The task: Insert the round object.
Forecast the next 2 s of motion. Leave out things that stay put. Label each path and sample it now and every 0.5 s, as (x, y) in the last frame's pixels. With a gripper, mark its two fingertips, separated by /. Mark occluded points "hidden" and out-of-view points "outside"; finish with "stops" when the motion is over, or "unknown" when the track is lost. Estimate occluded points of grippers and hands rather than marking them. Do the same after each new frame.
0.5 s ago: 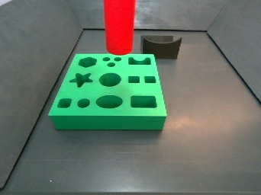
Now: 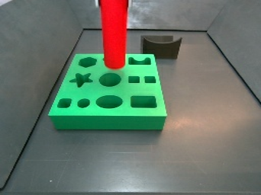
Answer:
red cylinder: (114, 31) (111, 43) (108, 47) (108, 51) (110, 63)
gripper: (99, 7)/(129, 7) (96, 24)/(126, 25) (91, 29)/(122, 31) (92, 35)/(122, 36) (96, 48)/(123, 49)

